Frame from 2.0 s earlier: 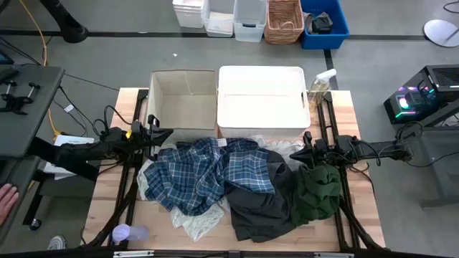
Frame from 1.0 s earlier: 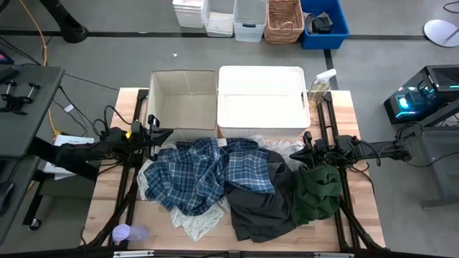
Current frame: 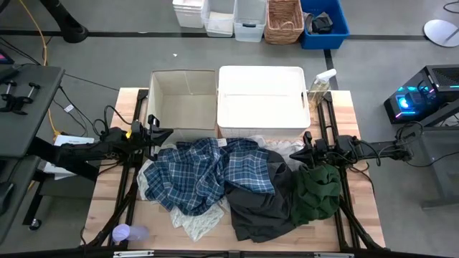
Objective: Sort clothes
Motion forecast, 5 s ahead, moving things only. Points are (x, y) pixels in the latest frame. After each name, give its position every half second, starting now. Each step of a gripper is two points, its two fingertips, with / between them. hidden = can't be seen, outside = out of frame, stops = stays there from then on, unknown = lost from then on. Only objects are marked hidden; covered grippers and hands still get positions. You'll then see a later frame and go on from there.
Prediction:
blue plaid shirt: (206, 173) (206, 173) (206, 173) (206, 173) (206, 173) (206, 173) (206, 174) (207, 176) (208, 165) (190, 123) (153, 82)
robot's left gripper: (173, 131)/(173, 131) (173, 131)/(173, 131) (173, 131)/(173, 131) (159, 120)/(159, 120) (184, 141)/(183, 144) (195, 157)/(195, 171) (192, 166)/(193, 179) (195, 175)/(195, 179) (198, 159)/(198, 159) (163, 47)/(163, 48) outside

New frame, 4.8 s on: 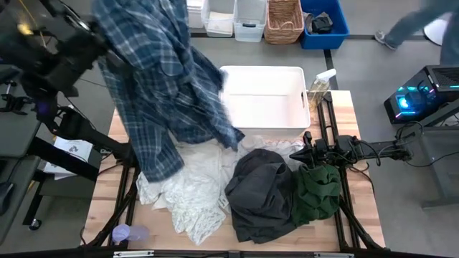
blue plaid shirt: (161, 85) (140, 77) (166, 70) (180, 63) (180, 85) (180, 93) stops
robot's left gripper: (119, 2)/(119, 2) outside outside outside (173, 78)/(173, 78) (182, 116)/(182, 116) (189, 97)/(194, 105) (202, 65)/(209, 71) (206, 60)/(214, 64) (206, 69)/(209, 70) (199, 58)/(199, 58)

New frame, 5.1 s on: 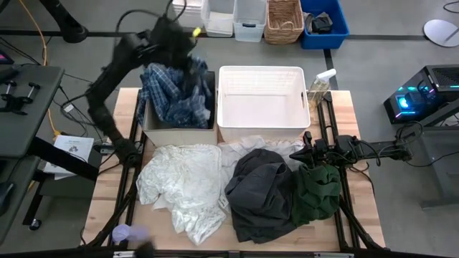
blue plaid shirt: (176, 93) (176, 99) (176, 99) (176, 98) (176, 98) (176, 98) (177, 97) (180, 93) (187, 92) (190, 97) (191, 99)
robot's left gripper: (196, 66)/(196, 66) (182, 115)/(182, 115) (184, 92)/(190, 98) (134, 82)/(149, 82) (138, 88)/(145, 80) (146, 86)/(146, 75) (150, 91)/(150, 83) (147, 55)/(147, 55) (164, 48)/(164, 48) (167, 83)/(167, 83) (187, 105)/(187, 105)

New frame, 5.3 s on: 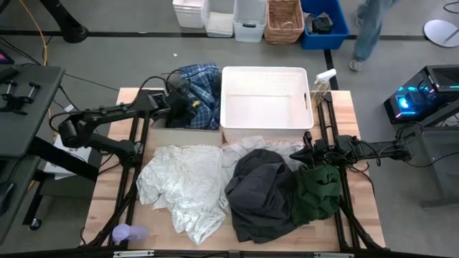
blue plaid shirt: (194, 99) (189, 100) (189, 100) (189, 100) (189, 100) (189, 100) (189, 100) (188, 108) (182, 110) stops
beige fabric bin: (186, 108) (183, 110) (183, 110) (183, 110) (183, 110) (183, 110) (183, 110) (183, 110) (177, 110) stops
robot's left gripper: (182, 115)/(182, 115) (168, 107)/(168, 107) (171, 101)/(176, 106) (179, 77)/(189, 81) (179, 76)/(190, 76) (180, 87)/(186, 81) (191, 86)/(196, 81) (185, 94)/(185, 94) (179, 118)/(180, 118) (176, 101)/(182, 105) (196, 114)/(201, 123)

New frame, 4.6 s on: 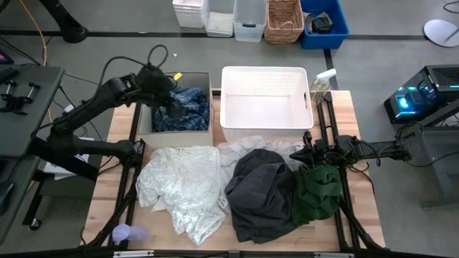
dark gray garment: (261, 196) (261, 196) (261, 196) (261, 196) (261, 196) (260, 176) (182, 95) (143, 58) (167, 69) (161, 74) (171, 68)
robot's left gripper: (174, 98)/(181, 104) (204, 122)/(208, 133) (227, 147)/(227, 161) (248, 180)/(246, 194) (245, 182)/(245, 194) (257, 173)/(257, 173) (131, 22)/(132, 22) (130, 9)/(130, 9) (147, 17)/(147, 17) outside outside

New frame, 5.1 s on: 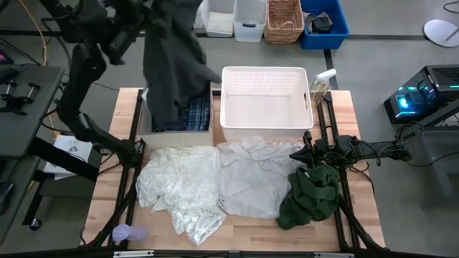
dark gray garment: (174, 66) (176, 83) (178, 99) (179, 112) stops
robot's left gripper: outside (141, 51)/(141, 51) (182, 93)/(182, 93) (178, 119)/(178, 119) (178, 121)/(181, 123) (179, 102)/(187, 110) (206, 96)/(211, 105) (238, 131)/(240, 145) (193, 120)/(193, 130) (182, 115)/(182, 121) (178, 108)/(180, 112)
robot's right gripper: (290, 157)/(290, 157) (290, 157)/(290, 157) (290, 157)/(290, 157) (290, 157)/(290, 157) (290, 157)/(290, 157) (290, 157)/(290, 157) (290, 157)/(290, 157) (290, 157)/(290, 157) (290, 157)/(290, 157) (292, 149)/(292, 149) (322, 137)/(322, 136)

